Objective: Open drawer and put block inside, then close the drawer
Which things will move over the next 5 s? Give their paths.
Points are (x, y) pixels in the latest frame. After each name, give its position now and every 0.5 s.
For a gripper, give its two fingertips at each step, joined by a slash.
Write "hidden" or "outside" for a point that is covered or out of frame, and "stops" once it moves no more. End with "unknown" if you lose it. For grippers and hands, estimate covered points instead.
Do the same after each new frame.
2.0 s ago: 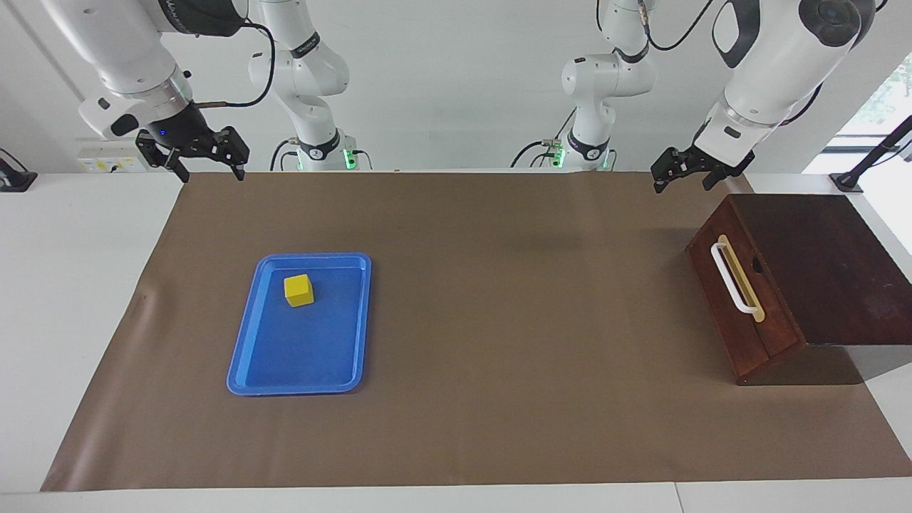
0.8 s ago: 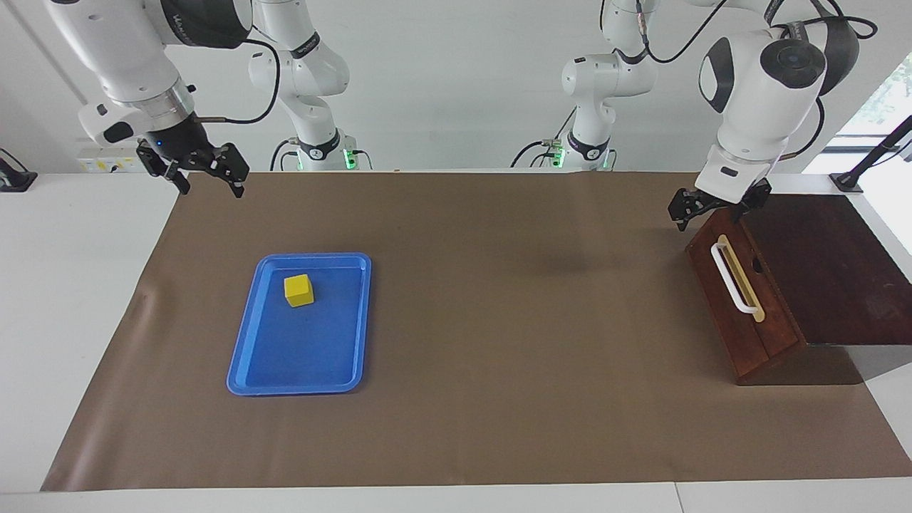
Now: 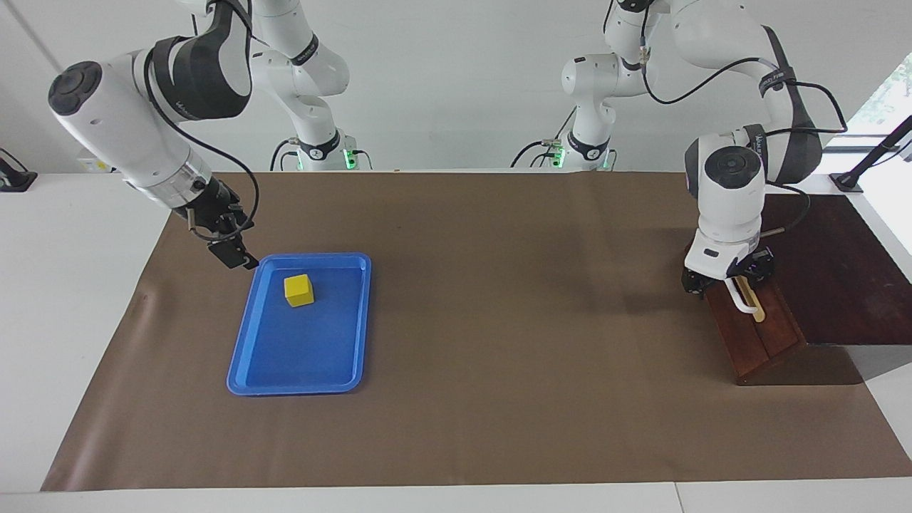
wooden drawer with white handle: (781, 282) (781, 282) (781, 282) (773, 282) (756, 282) (734, 281) (726, 281) stops
robot's left gripper: (704, 296)/(751, 286) (697, 298)/(744, 288) (691, 299)/(737, 290) (685, 300)/(732, 293) (662, 303)/(708, 294) (634, 302)/(677, 292) (625, 300)/(668, 291) (626, 295)/(669, 284) (627, 277)/(669, 263) (612, 271)/(639, 245) (593, 269)/(609, 236)
robot's right gripper: (250, 229)/(254, 265) (248, 248)/(241, 288) (259, 265)/(254, 304) (272, 272)/(274, 308) (277, 272)/(281, 306) (283, 277)/(286, 309) (287, 279)/(289, 311) (287, 280)/(290, 312) (293, 282)/(296, 313) stops

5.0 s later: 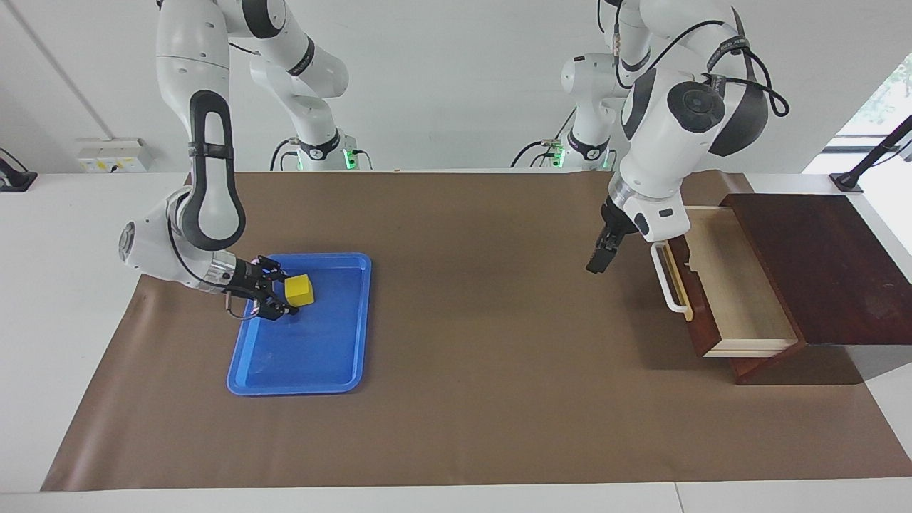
yellow block: (298, 291) (298, 289) (294, 289) (320, 290) (384, 286) (436, 281) (468, 270) (476, 265) stops
robot's left gripper: (593, 269)/(608, 236) (582, 267)/(590, 231) (577, 266)/(584, 230) (577, 268)/(575, 230) (569, 267)/(563, 229) (538, 270)/(532, 232) (521, 277)/(517, 238) (509, 281)/(504, 243) (499, 277)/(496, 240) (492, 276)/(490, 239) (488, 279)/(486, 242)
robot's right gripper: (295, 284)/(297, 312) (297, 288)/(299, 306) (291, 290)/(293, 308) (315, 287)/(315, 308) (383, 283)/(381, 306) (432, 281)/(430, 303) (464, 266)/(467, 286) stops

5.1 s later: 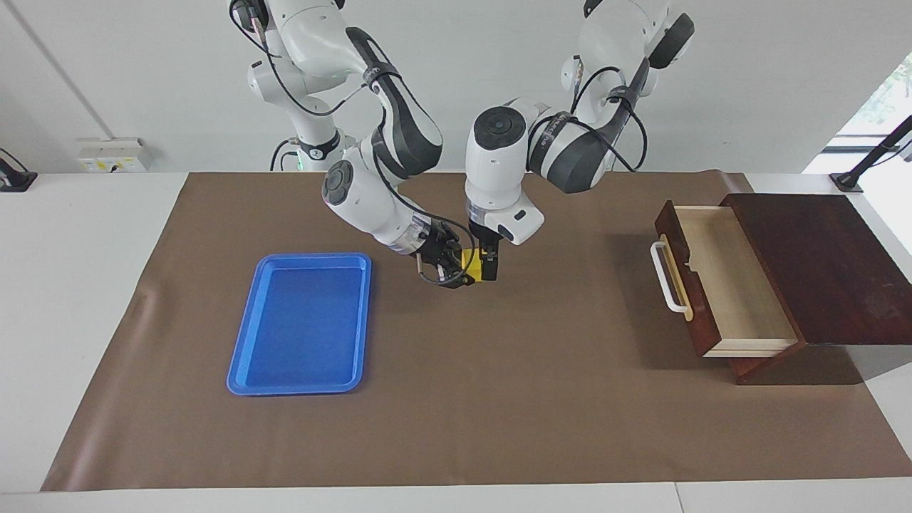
yellow block: (476, 265) (476, 265) (476, 265) (476, 265) (477, 266) (483, 266) (559, 270) (649, 269) (721, 260) (743, 264) (742, 276)
robot's left gripper: (488, 279)/(486, 242) (485, 280)/(484, 244) (484, 280)/(483, 251) (483, 279)/(482, 257) (484, 279)/(482, 257) (497, 280)/(495, 258) (590, 283)/(584, 258) (691, 281)/(682, 255) (757, 268)/(748, 242) (749, 288)/(744, 263) (751, 293)/(746, 269)
robot's right gripper: (469, 262)/(472, 282) (469, 262)/(472, 282) (469, 262)/(472, 282) (469, 262)/(472, 282) (468, 261)/(472, 283) (461, 255)/(465, 290) (415, 254)/(413, 292) (362, 241)/(361, 279) (295, 215)/(307, 246) (231, 185)/(261, 205) (200, 180)/(244, 191)

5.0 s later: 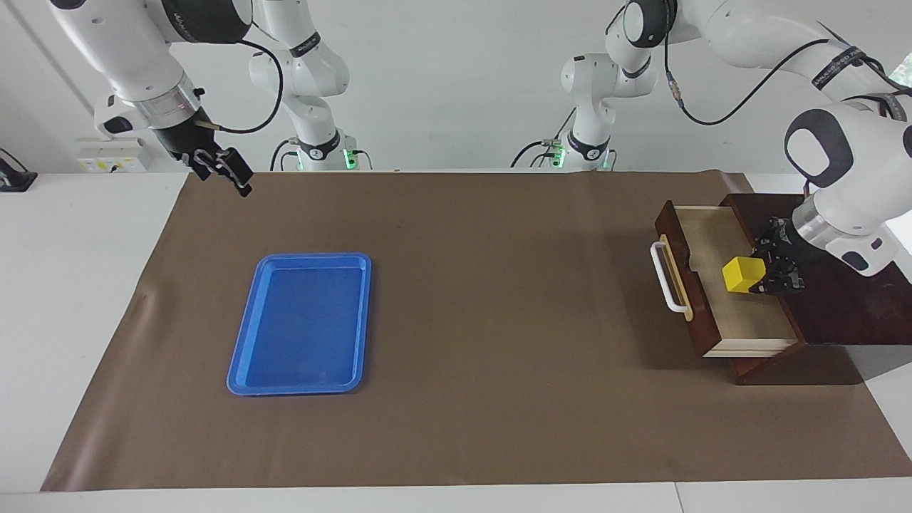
yellow block: (744, 275) (732, 276) (728, 274) (717, 275) (717, 275) (716, 276) (715, 276) (715, 276) (715, 276) (719, 276) (739, 276)
robot's left gripper: (752, 292)/(748, 268) (743, 290)/(738, 266) (737, 288)/(730, 265) (728, 290)/(721, 267) (728, 289)/(721, 266) (734, 295)/(722, 258) (741, 284)/(729, 244) (692, 287)/(681, 245) (674, 294)/(667, 254) (690, 298)/(680, 258) (709, 299)/(696, 259)
robot's right gripper: (202, 179)/(244, 191) (204, 187)/(251, 193) (217, 197)/(268, 197) stops

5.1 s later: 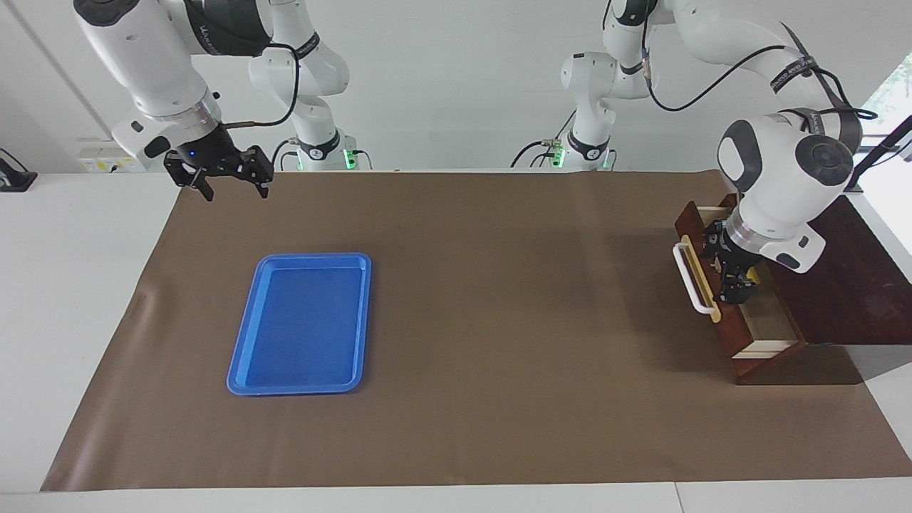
wooden drawer with white handle: (747, 281) (768, 282) (779, 282) stops
robot's left gripper: (717, 299)/(703, 259) (748, 297)/(733, 258) (764, 298)/(750, 260) (763, 298)/(749, 260) (740, 286)/(734, 246) (700, 237)/(718, 205) (679, 212)/(718, 196) (684, 195)/(726, 184) (682, 189)/(727, 181) (670, 187)/(717, 183) (674, 187)/(722, 184)

